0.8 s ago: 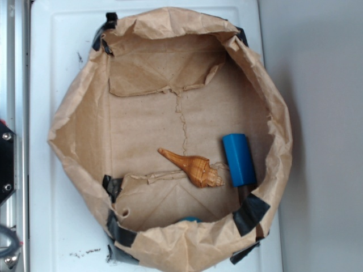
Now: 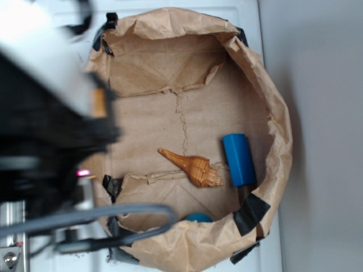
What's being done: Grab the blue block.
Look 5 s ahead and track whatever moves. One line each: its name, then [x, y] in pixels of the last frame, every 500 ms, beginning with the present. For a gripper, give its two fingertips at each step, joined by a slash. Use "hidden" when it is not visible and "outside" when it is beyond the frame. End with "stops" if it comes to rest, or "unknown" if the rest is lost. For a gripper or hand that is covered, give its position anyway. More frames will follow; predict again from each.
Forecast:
teal ball: [197, 228] [199, 230] [199, 230] [199, 230] [199, 230] [199, 230] [199, 230] [199, 229] [200, 227] [202, 224] [203, 222]
black robot gripper: [74, 190]/[85, 128] [136, 185]/[168, 137] [169, 173]/[207, 135] [181, 149]/[220, 118] [182, 123]/[219, 96] [181, 127]/[218, 101] [201, 139]/[238, 113] [207, 142]/[245, 118] [210, 143]/[249, 119] [206, 138]/[248, 118] [203, 133]/[247, 116]

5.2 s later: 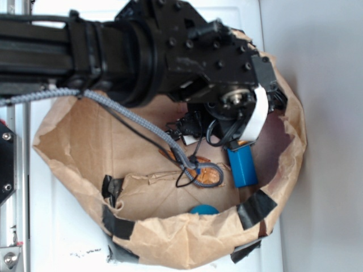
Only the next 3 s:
blue block: [241, 162] [241, 162] [242, 162] [241, 157] [228, 140] [215, 122] [207, 111]
orange-brown spiral seashell: [195, 169] [195, 169] [205, 178] stops
black robot gripper: [203, 136]/[248, 119] [208, 153]/[256, 132] [214, 156]/[261, 135] [223, 148]/[249, 137] [210, 129]/[236, 116] [198, 110]/[223, 96] [190, 99]/[215, 84]

